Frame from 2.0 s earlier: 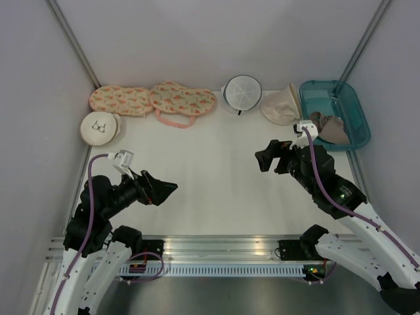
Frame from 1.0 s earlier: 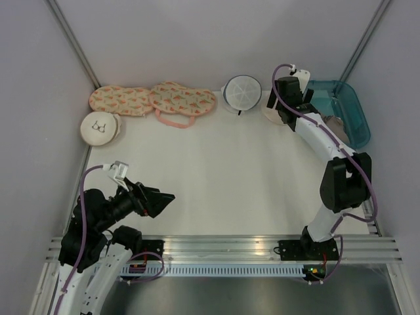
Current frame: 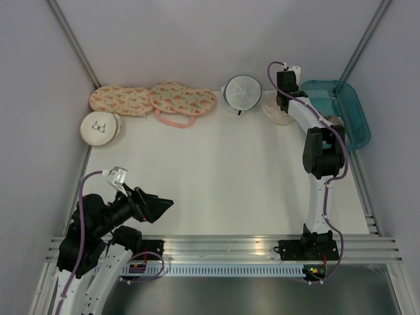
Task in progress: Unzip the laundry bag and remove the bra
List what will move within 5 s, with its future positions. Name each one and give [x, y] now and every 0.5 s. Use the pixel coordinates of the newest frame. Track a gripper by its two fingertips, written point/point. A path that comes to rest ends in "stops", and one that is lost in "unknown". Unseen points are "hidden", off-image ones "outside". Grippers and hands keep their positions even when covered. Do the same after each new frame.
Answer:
round beige mesh laundry bag: [282, 106] [264, 130] [240, 166] [228, 189] [226, 199] [221, 206] [228, 192] [226, 186] [225, 187] [221, 187] [218, 187]
robot's left gripper: [158, 196]/[172, 200] [159, 196]/[172, 200] [159, 195]/[172, 198] [155, 193]/[170, 193] [154, 192]/[169, 191] [141, 191]/[157, 189] [136, 193]/[153, 190] [146, 195]/[162, 192] [181, 202]/[188, 195] [192, 209]/[195, 197] [195, 208]/[203, 195]
robot's right gripper: [290, 102]/[290, 102] [283, 114]/[283, 114] [244, 158]/[244, 158] [226, 196]/[230, 188] [230, 189]/[241, 179] [189, 200]/[189, 200] [226, 221]/[226, 221] [252, 185]/[252, 185] [249, 177]/[249, 177] [243, 179]/[243, 179] [242, 181]/[242, 181]

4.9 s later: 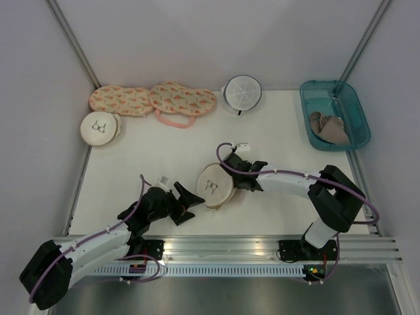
round beige mesh laundry bag: [219, 187] [217, 187] [217, 187] [198, 183] [185, 185] [183, 185] [183, 187] [184, 188] [190, 189] [207, 192] [223, 194]
robot's left gripper: [194, 213]/[204, 200] [197, 199]/[203, 186] [205, 188]/[205, 188] [190, 179]/[190, 179] [174, 183]/[174, 183] [172, 183]/[172, 183] [175, 184]/[175, 184] [176, 185]/[176, 185] [176, 186]/[176, 186] [194, 189]/[194, 189] [217, 193]/[217, 193]
robot's right gripper: [242, 181]/[242, 181] [239, 182]/[239, 182] [237, 183]/[237, 183] [238, 176]/[257, 176] [212, 200]/[225, 196] [194, 212]/[204, 207] [188, 211]/[198, 205] [194, 209]/[195, 209] [204, 211]/[204, 211] [230, 198]/[230, 198] [251, 195]/[251, 195]

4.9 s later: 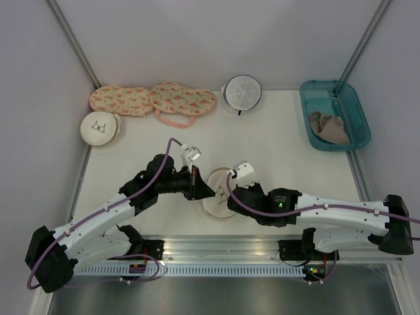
round beige mesh laundry bag: [222, 193] [229, 197] [225, 196] [214, 203] [207, 209] [207, 209] [205, 207] [205, 201] [205, 193] [206, 186] [212, 181]
robot's left gripper: [215, 193]/[215, 193] [222, 199]/[222, 199] [193, 183]/[206, 184] [183, 214]/[195, 207] [188, 217]/[195, 207] [188, 217]/[195, 203] [195, 210]/[203, 195] [197, 198]/[197, 198] [196, 186]/[196, 186] [199, 188]/[199, 188] [210, 190]/[210, 190]
robot's right gripper: [247, 195]/[247, 195] [258, 195]/[258, 195] [254, 193]/[254, 193] [224, 221]/[224, 221] [200, 215]/[200, 215] [204, 204]/[204, 204] [200, 209]/[200, 209] [203, 212]/[203, 212] [211, 211]/[211, 211] [227, 205]/[227, 205] [242, 188]/[242, 188]

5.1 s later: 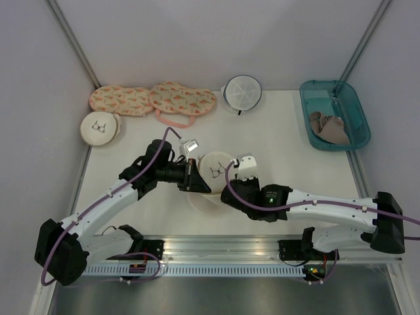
round beige mesh laundry bag: [213, 180] [216, 177] [216, 177] [211, 181] [206, 186] [206, 186] [207, 186] [210, 184] [212, 182] [212, 186] [213, 186]
robot's left gripper: [210, 191]/[210, 191] [203, 176]/[217, 178] [180, 187]/[193, 182] [187, 206]/[198, 194] [195, 195]/[200, 189] [198, 191]/[198, 191] [198, 188]/[198, 188] [202, 189]/[202, 189] [207, 187]/[207, 187] [199, 196]/[211, 190] [183, 191]/[192, 185]
robot's right gripper: [243, 187]/[243, 187] [245, 186]/[245, 186] [233, 194]/[233, 194] [199, 206]/[199, 206] [194, 212]/[194, 212] [201, 206]/[201, 206] [213, 213]/[213, 213] [234, 200]/[234, 200] [238, 187]/[238, 187] [232, 185]/[255, 178] [209, 196]/[230, 184]

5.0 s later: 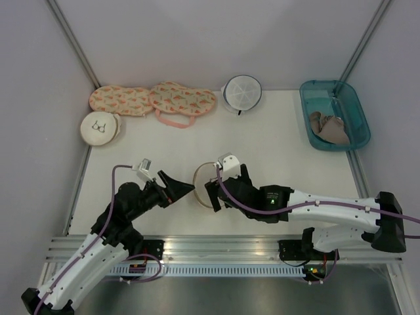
round beige mesh laundry bag: [213, 186] [212, 185] [211, 185] [211, 185] [213, 186] [215, 186] [216, 186] [217, 188] [220, 187] [221, 186] [223, 186]
robot's left gripper: [184, 192]/[193, 186] [172, 196]/[181, 188] [167, 199]/[176, 190] [167, 200]/[176, 190] [167, 200]/[175, 191] [166, 200]/[175, 191] [167, 199]/[176, 190] [174, 195]/[186, 187] [191, 171]/[204, 169] [199, 184]/[206, 185] [202, 189]/[202, 189]
robot's right gripper: [211, 195]/[233, 183] [188, 186]/[206, 177] [198, 183]/[201, 182] [193, 185]/[201, 182] [194, 187]/[200, 185] [198, 186]/[198, 186] [221, 177]/[221, 177] [243, 187]/[264, 187] [240, 183]/[266, 183] [226, 185]/[251, 183] [217, 180]/[239, 178]

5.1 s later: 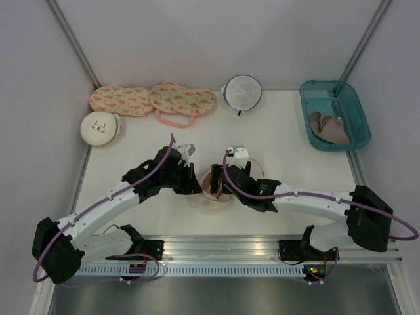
round beige mesh laundry bag: [224, 186] [223, 185] [221, 188] [223, 190] [224, 190] [222, 192] [218, 195] [215, 199] stops
pink satin bra: [213, 185] [213, 185] [212, 185] [224, 172] [268, 130] [318, 113] [326, 104] [325, 108] stops
robot's left gripper: [201, 190]/[201, 190] [199, 192]/[199, 192] [198, 193]/[198, 193] [199, 194]/[199, 194] [196, 198]/[196, 198] [194, 199]/[194, 199] [190, 202]/[190, 202] [188, 204]/[188, 204] [186, 200]/[186, 200] [184, 202]/[184, 202] [185, 205]/[185, 205]
robot's right gripper: [211, 180]/[232, 178] [212, 183]/[214, 182] [215, 176]/[215, 176] [241, 158]/[241, 158] [286, 118]/[286, 118] [338, 89]/[338, 89] [347, 81]/[347, 81] [326, 93]/[345, 104] [248, 141]/[270, 144] [236, 194]/[257, 194] [201, 194]/[218, 191]

